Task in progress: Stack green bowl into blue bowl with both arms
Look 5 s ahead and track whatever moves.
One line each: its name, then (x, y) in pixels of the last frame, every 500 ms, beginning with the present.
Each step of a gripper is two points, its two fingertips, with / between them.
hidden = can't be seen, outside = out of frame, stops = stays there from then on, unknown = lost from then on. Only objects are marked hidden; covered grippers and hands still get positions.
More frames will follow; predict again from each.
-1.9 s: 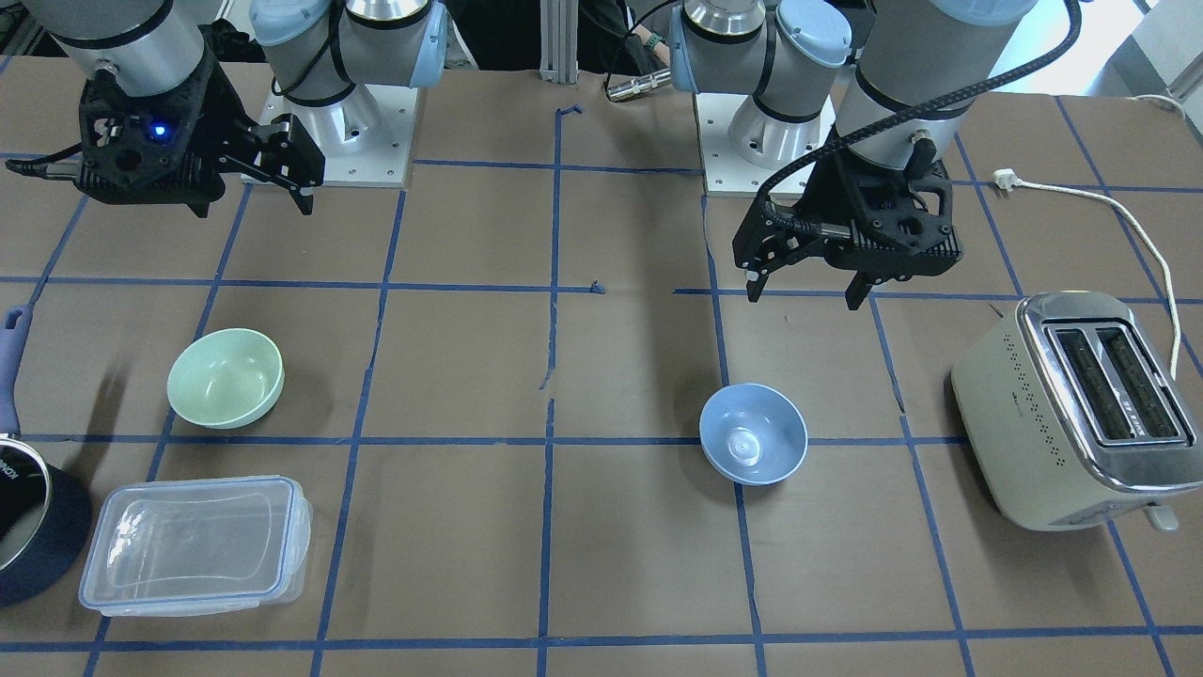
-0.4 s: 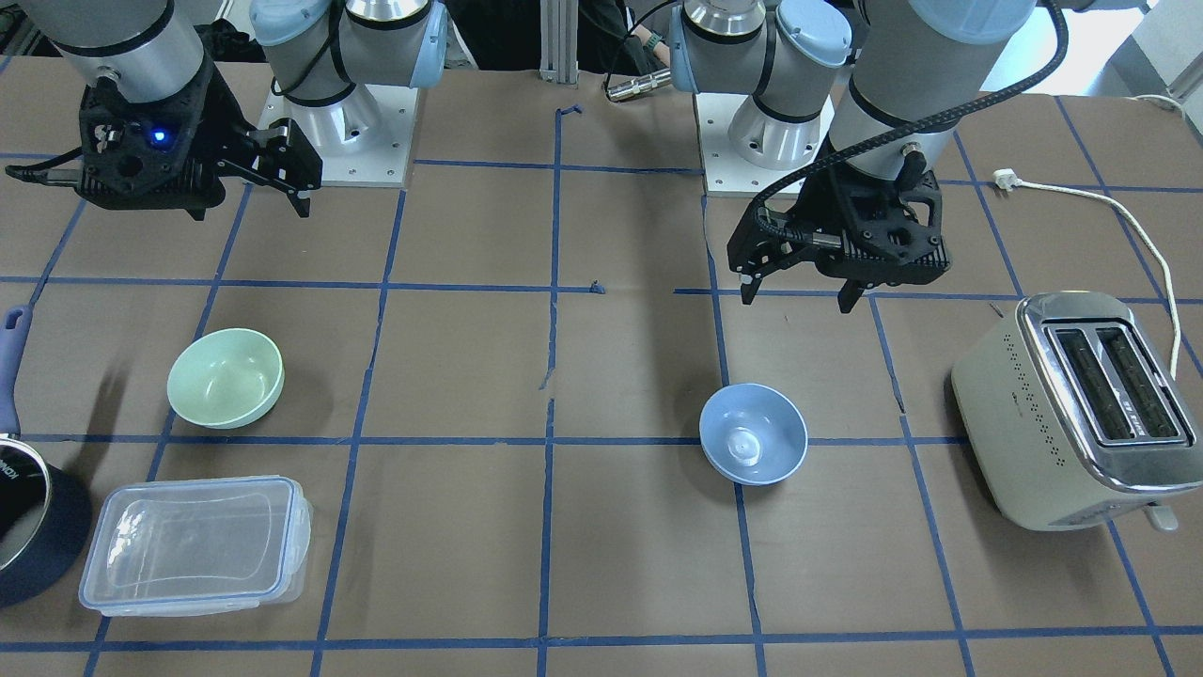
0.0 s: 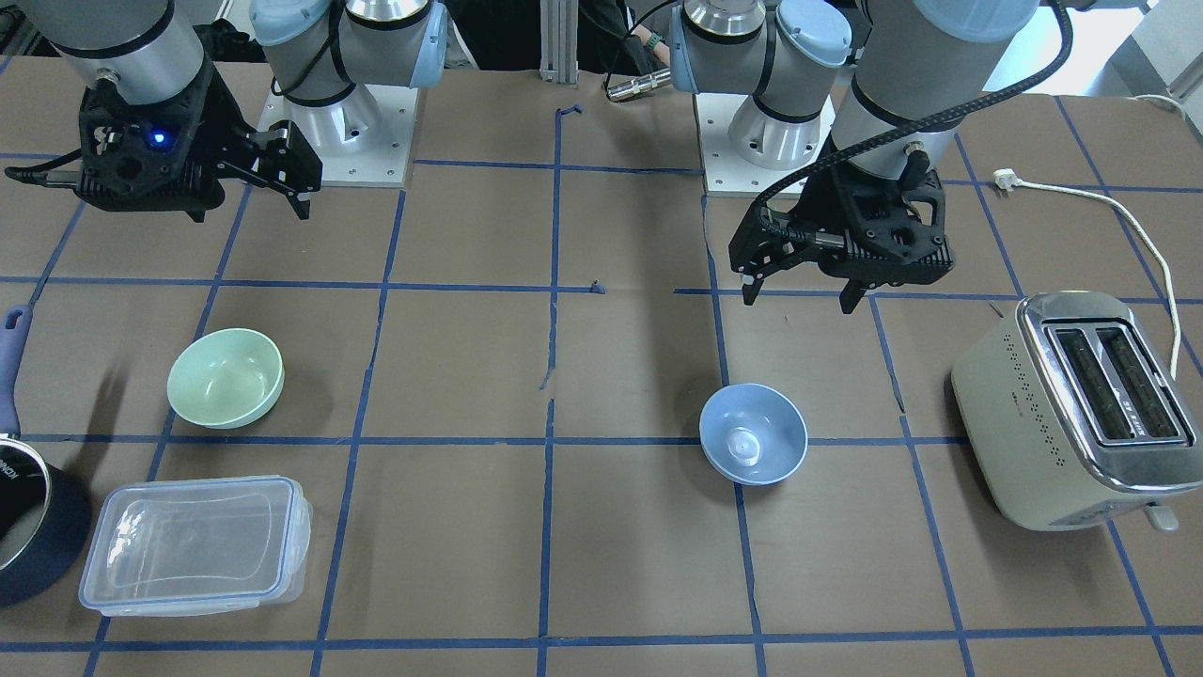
blue bowl: (754, 433) (754, 433) (754, 433) (754, 433) (754, 433) (725, 433) (694, 434) (593, 417) (528, 409) (527, 415) (527, 422)
robot's left gripper: (845, 303)/(754, 298) (849, 306)/(760, 302) (836, 354)/(757, 353) (833, 426)/(762, 425) (842, 445)/(779, 443) (799, 437)/(788, 437) (754, 438)/(750, 438) (625, 411)/(621, 411) (577, 404)/(573, 404) (576, 412)/(572, 412) (590, 416)/(574, 417)
robot's right gripper: (304, 214)/(208, 216) (300, 221)/(203, 223) (301, 221)/(203, 223) (302, 222)/(205, 224) (303, 227)/(207, 229) (289, 241)/(193, 242) (237, 298)/(146, 291) (255, 362)/(175, 354) (278, 386)/(204, 378) (299, 385)/(230, 378) (308, 382)/(256, 376)

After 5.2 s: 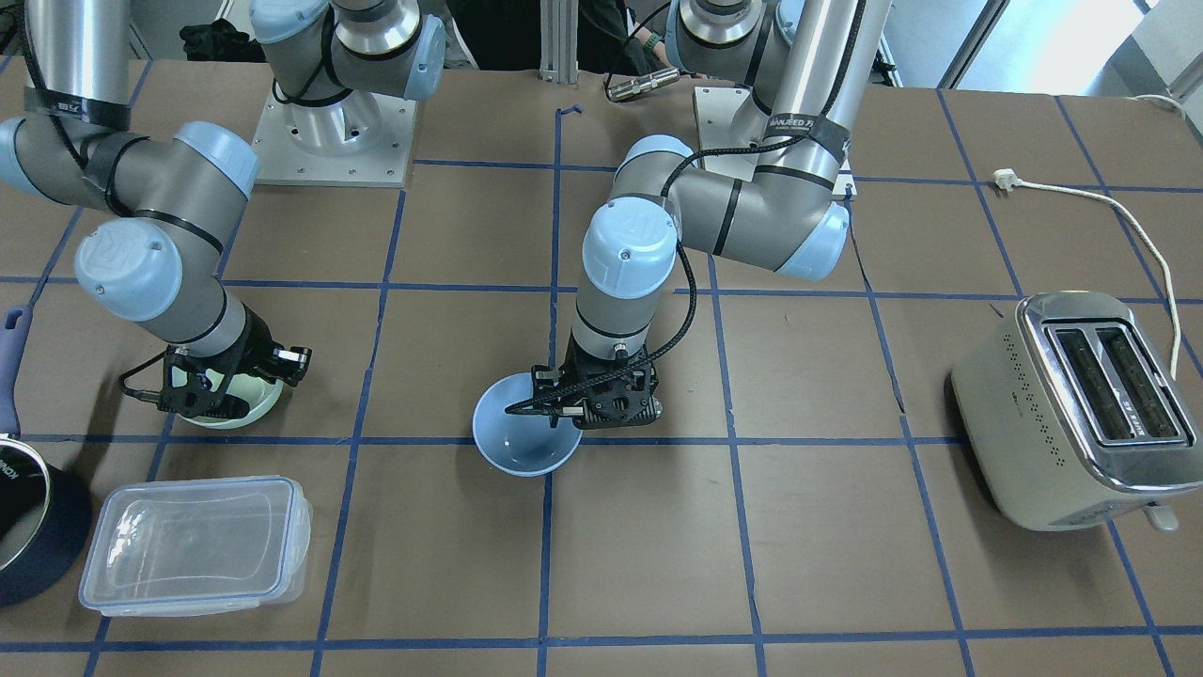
green bowl: (226, 378) (239, 384) (253, 391) (272, 398) (357, 407) (441, 416) (492, 421) (503, 421) (514, 421) (522, 421) (526, 421)
robot's left gripper: (610, 415)/(563, 419) (693, 398)/(618, 402) (805, 318)/(722, 320) (855, 269)/(763, 273) (864, 272)/(771, 275) stops
robot's right gripper: (299, 380)/(273, 377) (277, 383)/(272, 382) (258, 392)/(254, 391) (337, 408)/(333, 407) (455, 439)/(451, 437) (530, 447)/(526, 446) (558, 428)/(554, 426) (563, 420)/(560, 419) (564, 421)/(560, 420) (578, 432)/(550, 422) (530, 467)/(451, 445)

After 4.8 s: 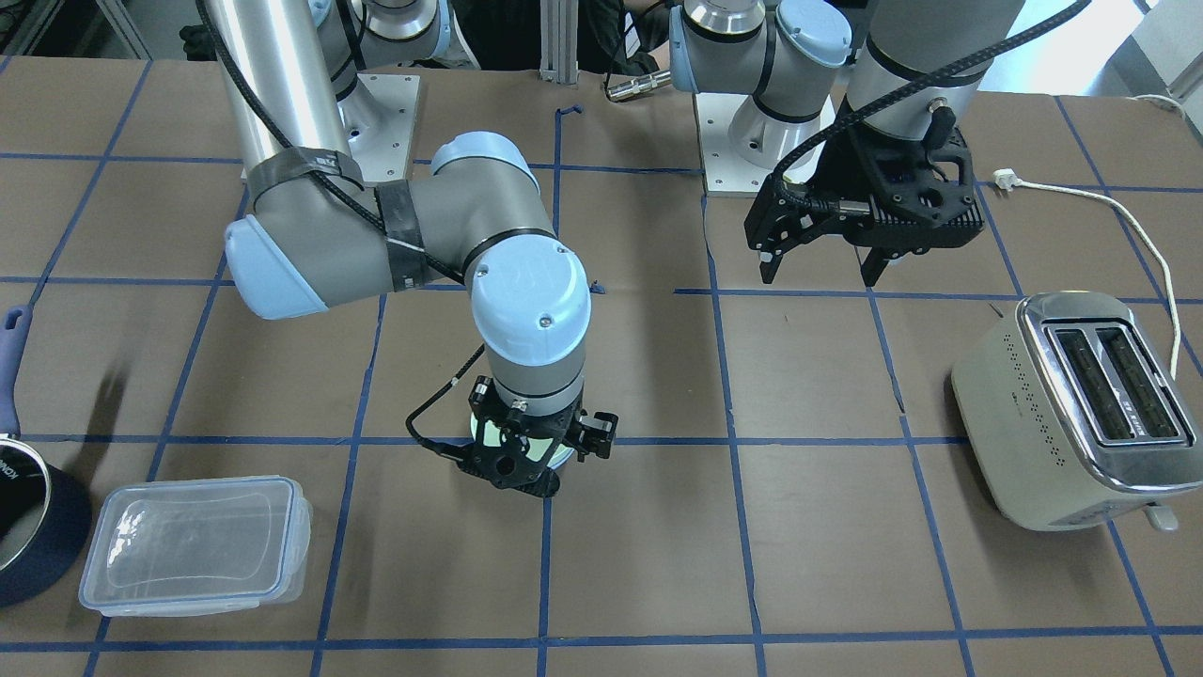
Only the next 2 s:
robot's right gripper: (575, 453)/(511, 433) (395, 464)/(309, 440) (259, 361)/(161, 350) (272, 295)/(175, 287) (318, 268)/(220, 265)

